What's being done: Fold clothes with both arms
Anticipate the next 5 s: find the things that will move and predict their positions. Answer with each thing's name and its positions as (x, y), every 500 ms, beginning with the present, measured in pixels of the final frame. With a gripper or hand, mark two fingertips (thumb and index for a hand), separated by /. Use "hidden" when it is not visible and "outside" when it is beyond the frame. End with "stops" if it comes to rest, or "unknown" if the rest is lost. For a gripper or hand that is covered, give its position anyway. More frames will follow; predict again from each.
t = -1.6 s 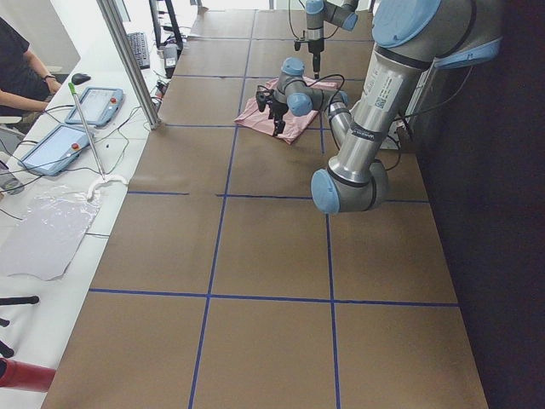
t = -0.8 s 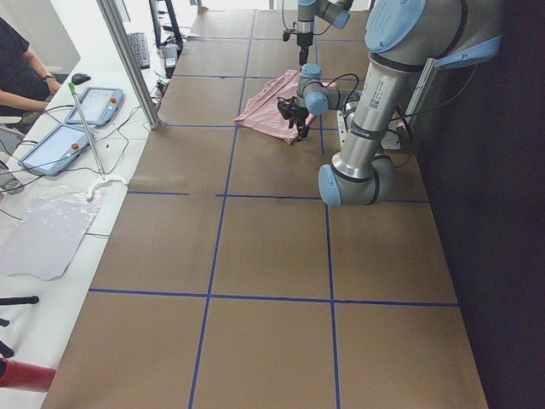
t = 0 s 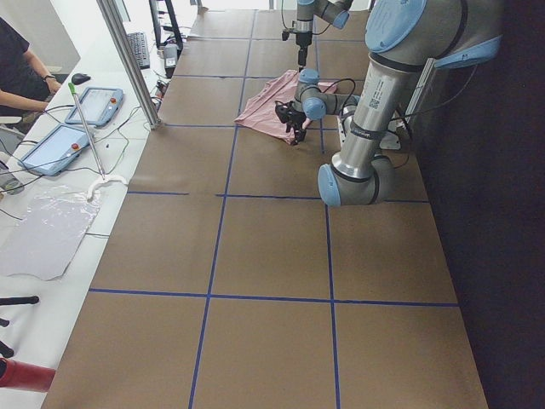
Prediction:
pink shirt: (284, 107) (284, 107) (282, 107) (278, 110) (272, 115) (259, 123) (251, 129) stops
hand on the left: (54, 103)/(56, 107) (54, 103)/(56, 107) (54, 103)/(56, 107) (54, 103)/(56, 107) (54, 103)/(56, 107) (54, 103)/(56, 107) (54, 103)/(56, 107) (54, 103)/(56, 107) (54, 103)/(56, 107) (52, 92)/(55, 96) (50, 73)/(54, 78)
robot's left gripper: (295, 145)/(288, 133) (293, 145)/(288, 136) (288, 140)/(287, 140) (271, 140)/(271, 140) (242, 143)/(242, 143) (211, 141)/(211, 140) (197, 141)/(197, 140) (197, 144)/(197, 133) (216, 142)/(215, 125) (261, 140)/(253, 124) (304, 149)/(292, 138)
robot's right gripper: (302, 74)/(304, 68) (302, 73)/(304, 67) (301, 73)/(304, 67) (301, 73)/(304, 67) (301, 73)/(304, 67) (299, 72)/(302, 66) (296, 71)/(299, 66) (292, 70)/(295, 65) (289, 69)/(292, 63) stops

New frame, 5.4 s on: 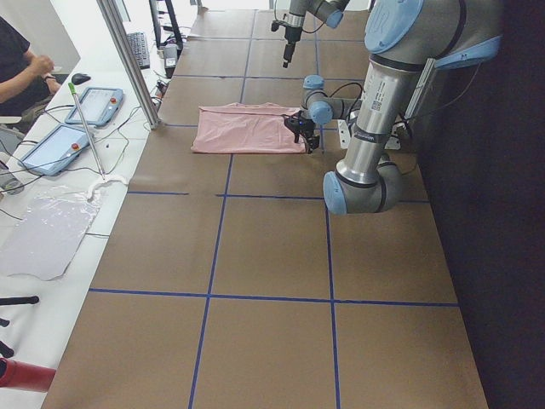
hand on the left: (48, 57)/(53, 63) outside outside outside outside (10, 18)/(5, 11) (26, 48)/(24, 46) (53, 100)/(55, 104) stops
robot's left gripper: (309, 154)/(297, 143) (310, 154)/(298, 143) (308, 154)/(300, 147) (304, 149)/(304, 148) (303, 143)/(303, 143) (302, 144)/(301, 144) stops
robot's right gripper: (286, 69)/(289, 64) (286, 69)/(289, 64) (286, 69)/(289, 64) (285, 68)/(288, 63) (285, 70)/(288, 65) (289, 87)/(293, 81) (293, 106)/(299, 98) (290, 116)/(297, 107) (289, 118)/(297, 109) (290, 118)/(297, 109) (294, 120)/(301, 111)

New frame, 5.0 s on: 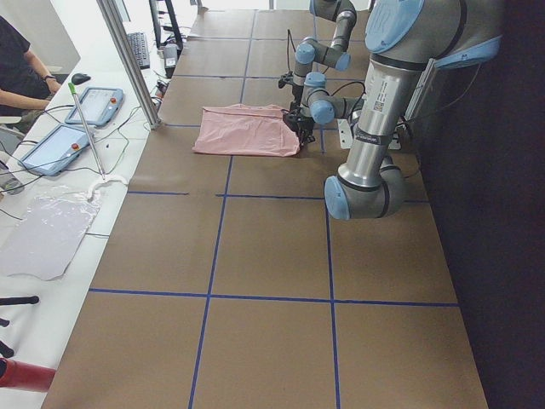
pink shirt: (249, 131) (249, 131) (249, 131) (251, 130) (252, 130) (260, 129) (271, 129) (268, 130) (262, 131) (253, 130) (244, 129)
robot's left gripper: (301, 148)/(301, 148) (301, 148)/(301, 147) (301, 147)/(301, 147) (302, 146)/(301, 146) (302, 143)/(302, 143) (312, 137)/(312, 136) (327, 130)/(327, 130) (310, 127)/(310, 127) (287, 133)/(287, 132) (268, 132)/(268, 132) (224, 142)/(221, 136)
robot's right gripper: (294, 120)/(301, 111) (296, 120)/(302, 112) (297, 119)/(300, 115) (298, 115)/(298, 115) (298, 112)/(298, 112) (305, 104)/(305, 103) (313, 99)/(313, 99) (303, 98)/(303, 97) (285, 103)/(286, 102) (268, 102)/(269, 101) (225, 105)/(227, 104)

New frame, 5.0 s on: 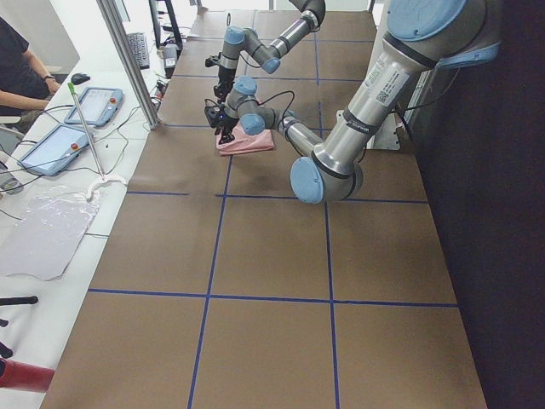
green-handled reacher tool: (90, 141) (90, 141) (90, 141) (90, 141) (90, 141) (90, 141) (90, 141) (90, 141) (90, 139) (80, 121) (48, 72)
hand on the left: (54, 101)/(56, 106) (54, 102)/(56, 106) (54, 102)/(56, 106) (54, 102)/(56, 107) (55, 97)/(60, 101) (58, 90)/(64, 93) (57, 85)/(64, 89) (54, 83)/(60, 89) (61, 81)/(66, 89) (65, 79)/(70, 86) (56, 73)/(61, 80)
hand on the right: (54, 92)/(61, 92) (54, 92)/(61, 92) (54, 92)/(61, 92) (54, 92)/(61, 92) (55, 90)/(62, 91) (55, 88)/(62, 89) (57, 86)/(64, 88) (61, 84)/(66, 86) (64, 80)/(69, 83) stops
robot's left gripper: (223, 142)/(221, 136) (216, 148)/(210, 132) (210, 151)/(207, 132) (206, 170)/(209, 150) (199, 200)/(210, 180) (211, 237)/(228, 215) (227, 276)/(241, 250) (235, 298)/(248, 271) (231, 296)/(242, 268) stops
robot's right gripper: (224, 105)/(227, 104) (205, 97)/(217, 93) (203, 80)/(213, 75) (223, 51)/(226, 44) (247, 27)/(246, 20) (259, 9)/(258, 3) (263, 7)/(262, 1) (263, 7)/(262, 1) (264, 8)/(263, 2) (267, 9)/(267, 3) (269, 10)/(270, 4)

